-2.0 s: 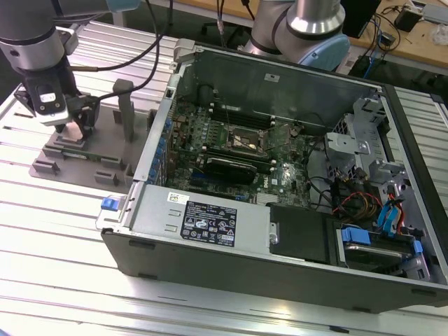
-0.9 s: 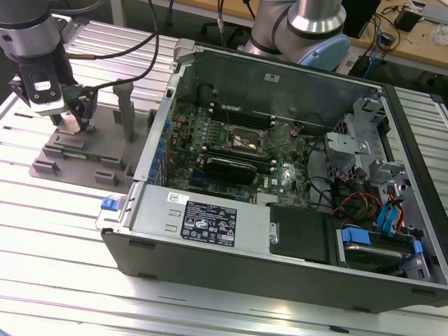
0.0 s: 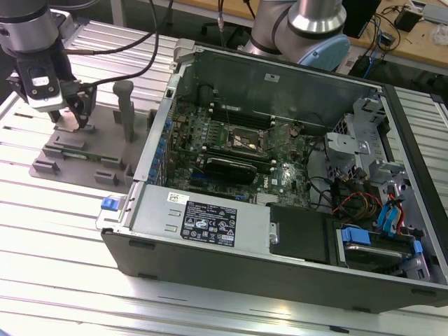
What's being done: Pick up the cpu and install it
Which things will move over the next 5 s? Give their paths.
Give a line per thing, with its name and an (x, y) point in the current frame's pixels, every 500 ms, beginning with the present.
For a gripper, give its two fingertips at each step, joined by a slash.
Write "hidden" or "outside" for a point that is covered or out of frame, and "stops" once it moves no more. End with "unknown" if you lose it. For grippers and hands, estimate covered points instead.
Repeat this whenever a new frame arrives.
square silver CPU: (68, 121) (66, 117) (64, 113) (62, 107) (59, 99) (56, 90) (52, 81) (48, 73) (46, 65) (43, 57) (40, 49)
black two-finger gripper: (55, 120)/(82, 126) (53, 116)/(80, 122) (51, 111)/(79, 116) (49, 105)/(77, 110) (45, 96)/(74, 102) (42, 88)/(71, 94) (38, 79)/(68, 85) (34, 71)/(66, 77) (31, 63)/(64, 69) (27, 55)/(61, 62) (24, 47)/(58, 54)

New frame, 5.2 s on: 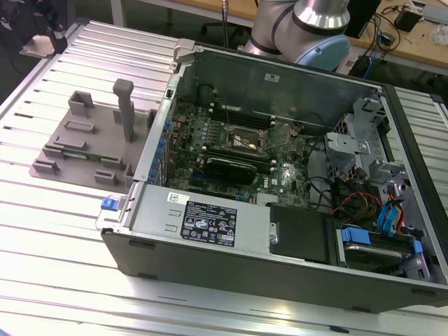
square silver CPU: (38, 46) (40, 46) (44, 47) (55, 49) (65, 51) (74, 53) (82, 54) (91, 56) (100, 58) (113, 60) (126, 63)
black two-finger gripper: (22, 44)/(57, 51) (24, 44)/(59, 51) (28, 45)/(63, 52) (39, 47)/(73, 54) (49, 49)/(83, 56) (57, 51)/(92, 58) (66, 52)/(100, 59) (74, 54)/(108, 61) (84, 56)/(117, 63) (97, 59)/(130, 65) (109, 62)/(143, 68)

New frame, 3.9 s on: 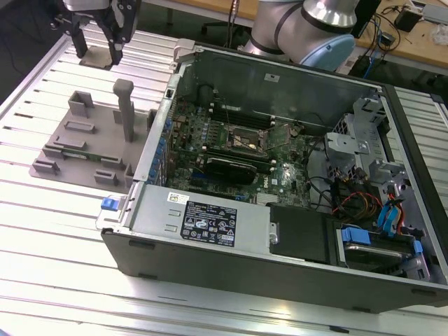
square silver CPU: (97, 57) (110, 60) (123, 62) (136, 65) (149, 67) (162, 70) (176, 73) (190, 76) (204, 78) (217, 81) (230, 84)
black two-finger gripper: (81, 55)/(115, 62) (94, 58)/(128, 65) (107, 61)/(140, 68) (120, 64)/(153, 70) (133, 67)/(166, 73) (146, 69)/(179, 75) (159, 72)/(193, 78) (173, 75)/(206, 81) (187, 78)/(220, 85) (200, 81)/(233, 87) (213, 84)/(246, 90)

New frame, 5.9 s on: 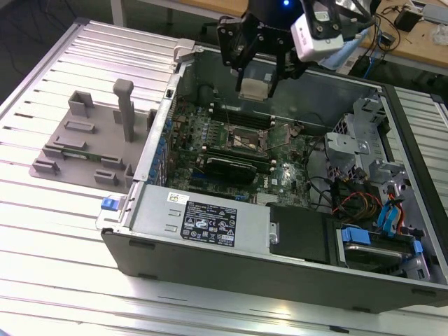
square silver CPU: (254, 90) (259, 91) (259, 95) (257, 102) (257, 103) (256, 103) (255, 105) (253, 108) (252, 110) (251, 113) (251, 117)
black two-finger gripper: (238, 90)/(270, 96) (243, 91)/(275, 97) (243, 95)/(274, 101) (242, 102)/(272, 108) (241, 103)/(271, 109) (241, 103)/(270, 109) (240, 105)/(268, 111) (239, 108)/(267, 113) (239, 110)/(266, 116) (238, 113)/(264, 118) (238, 117)/(264, 122)

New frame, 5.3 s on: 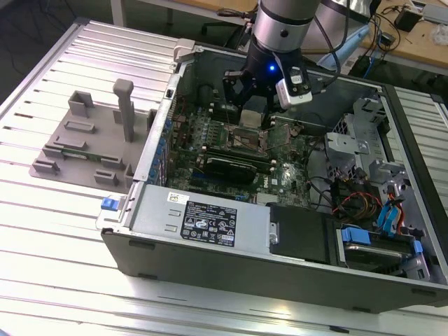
black two-finger gripper: (238, 119)/(263, 125) (238, 119)/(263, 125) (238, 120)/(263, 125) (238, 119)/(263, 126) (239, 118)/(262, 127) (239, 117)/(262, 128) (240, 117)/(261, 129) (240, 116)/(261, 130) (241, 115)/(259, 131) stops

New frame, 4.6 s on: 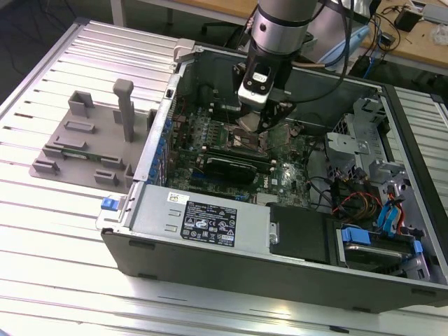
square silver CPU: (250, 122) (250, 122) (249, 122) (249, 123) (249, 123) (249, 123) (249, 124) (248, 127) (247, 128) stops
black two-finger gripper: (242, 114)/(258, 132) (244, 114)/(257, 133) (245, 113)/(256, 134) (247, 113)/(254, 134) (249, 113)/(253, 134) (250, 114)/(252, 135) (251, 114)/(251, 135) (250, 117)/(250, 138) (249, 119)/(249, 140) stops

